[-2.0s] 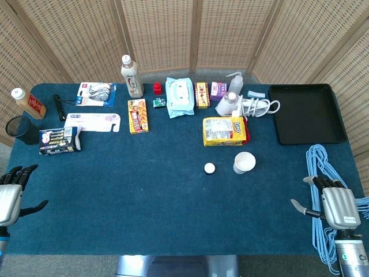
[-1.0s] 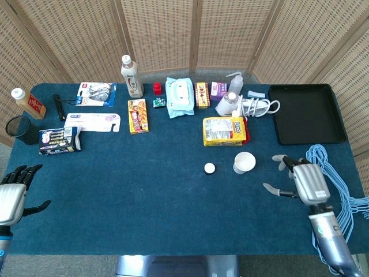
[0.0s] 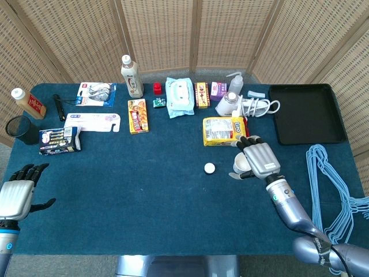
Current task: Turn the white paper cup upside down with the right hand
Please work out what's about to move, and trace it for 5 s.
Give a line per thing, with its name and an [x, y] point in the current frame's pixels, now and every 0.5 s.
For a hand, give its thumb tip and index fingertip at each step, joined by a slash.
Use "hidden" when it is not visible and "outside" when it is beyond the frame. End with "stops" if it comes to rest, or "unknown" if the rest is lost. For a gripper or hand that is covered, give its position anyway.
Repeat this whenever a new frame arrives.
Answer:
white paper cup: [244, 163] [244, 163] [244, 163] [244, 163] [244, 164] [240, 166] [228, 182] [233, 185] stops
left hand: [56, 199]/[49, 164] [59, 198]/[54, 163] [59, 198]/[54, 163] [62, 199]/[58, 164] [63, 199]/[59, 164] [63, 199]/[60, 164] [61, 199]/[58, 164] [64, 198]/[60, 162] [63, 197]/[59, 161] [61, 198]/[57, 162] [59, 199]/[55, 163]
right hand: [229, 174]/[231, 144] [225, 176]/[226, 148] [230, 174]/[232, 150] [237, 171]/[236, 152] [239, 170]/[238, 154] [238, 170]/[239, 155] [226, 183]/[229, 169] [236, 184]/[238, 164] [234, 186]/[233, 164] [229, 194]/[226, 171] [228, 196]/[224, 175]

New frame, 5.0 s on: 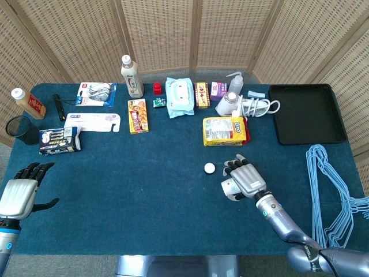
white paper cup: [235, 185] [235, 185] [235, 185] [225, 176] [216, 168] [211, 163] [209, 161] [204, 162] [203, 163] [207, 164] [211, 167]
right hand: [228, 196]/[224, 175] [228, 197]/[224, 178] [229, 197]/[224, 179] [221, 184]/[219, 167] [213, 175]/[211, 157] [208, 171]/[207, 152] [206, 169]/[204, 150] [201, 170]/[199, 150] [200, 170]/[198, 152] [205, 171]/[204, 151] [210, 169]/[215, 142]

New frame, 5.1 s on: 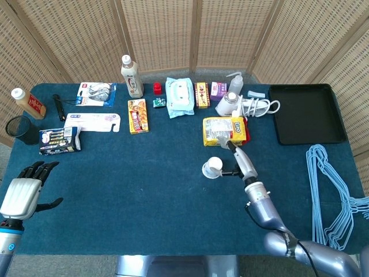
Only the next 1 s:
right hand: [210, 168]/[217, 138] [229, 158]/[234, 137] [254, 172]/[259, 162]

